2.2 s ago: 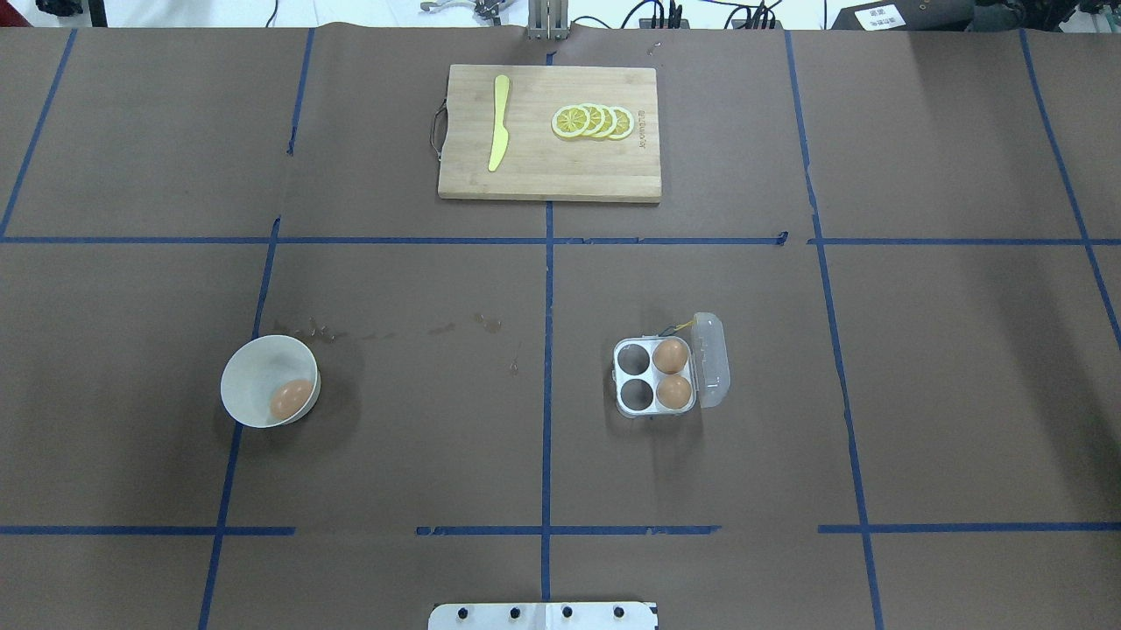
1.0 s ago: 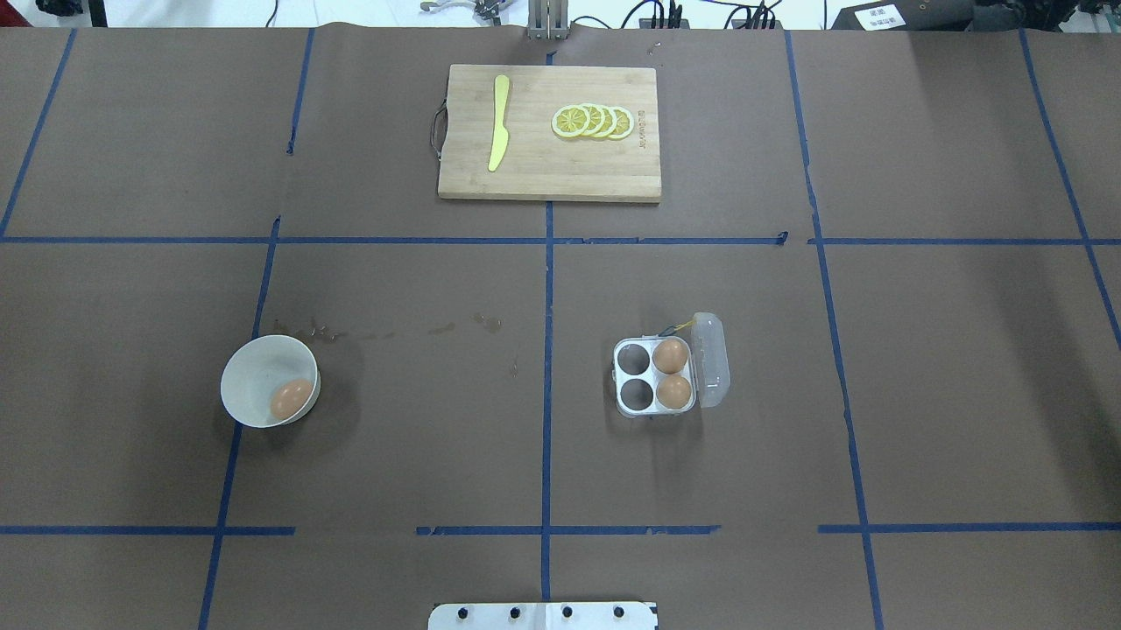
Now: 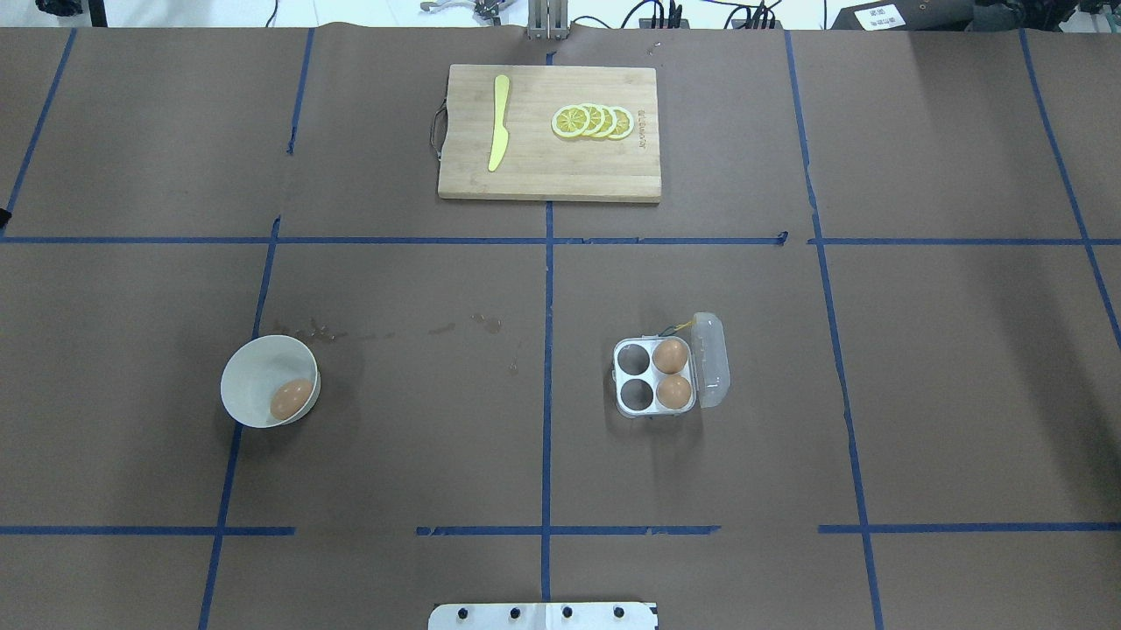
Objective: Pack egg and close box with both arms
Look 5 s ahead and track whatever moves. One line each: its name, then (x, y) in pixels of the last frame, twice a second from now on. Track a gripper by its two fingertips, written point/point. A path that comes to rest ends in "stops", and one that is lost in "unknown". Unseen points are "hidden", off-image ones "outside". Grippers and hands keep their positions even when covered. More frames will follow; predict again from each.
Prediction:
robot's left gripper: outside/(12, 226) (111, 247)/(152, 286) (199, 292)/(231, 332) (224, 320)/(250, 354) (243, 342)/(266, 373) (254, 358)/(278, 388) (256, 360)/(280, 390) (262, 364)/(285, 394) (266, 368)/(289, 398) (268, 373)/(291, 403) (272, 381)/(294, 411)

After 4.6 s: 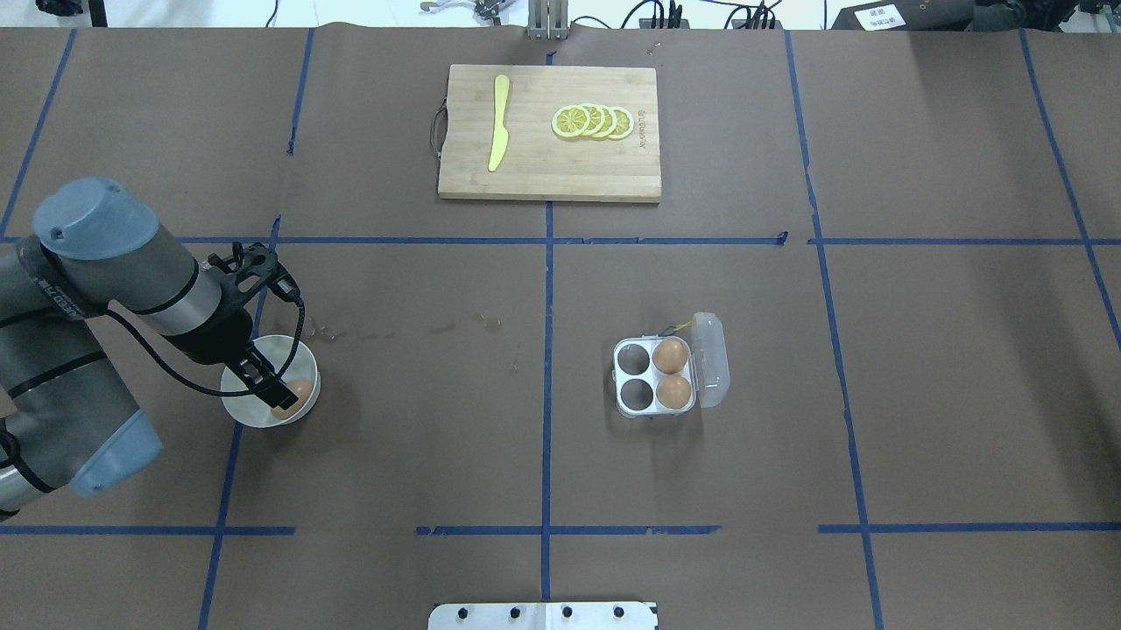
brown egg: (291, 397) (291, 397) (291, 397) (288, 395) (277, 378) (259, 341) (361, 305) (505, 329) (585, 351) (619, 366) (643, 376)
robot's left gripper: (269, 374)/(291, 404) (272, 382)/(294, 411) (274, 382)/(295, 410) (278, 382)/(298, 408) (275, 385)/(291, 405) (253, 336)/(272, 356) (345, 283)/(369, 299) (505, 326)/(533, 339) (595, 350)/(624, 364) (628, 366)/(658, 380) (629, 367)/(659, 381)

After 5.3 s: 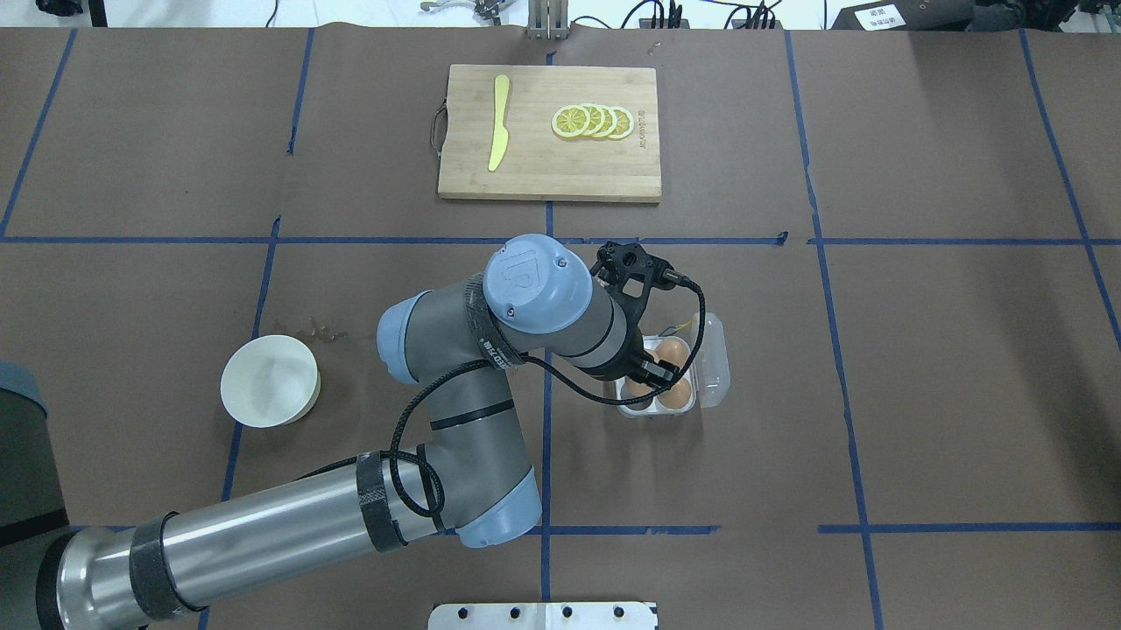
robot's left gripper: (628, 368)/(658, 382) (627, 381)/(661, 396) (614, 372)/(667, 396) (527, 318)/(579, 340) (407, 225)/(452, 247) (324, 186)/(366, 211) (302, 188)/(344, 214) (297, 186)/(339, 212) (206, 168)/(247, 201) (30, 144)/(80, 185) outside
robot's right gripper: outside outside outside (1119, 260)/outside (945, 265)/(987, 272) (805, 304)/(806, 305) (712, 320)/(712, 320) (669, 315)/(669, 315) (795, 262)/(796, 262) (970, 233)/(1007, 234) outside

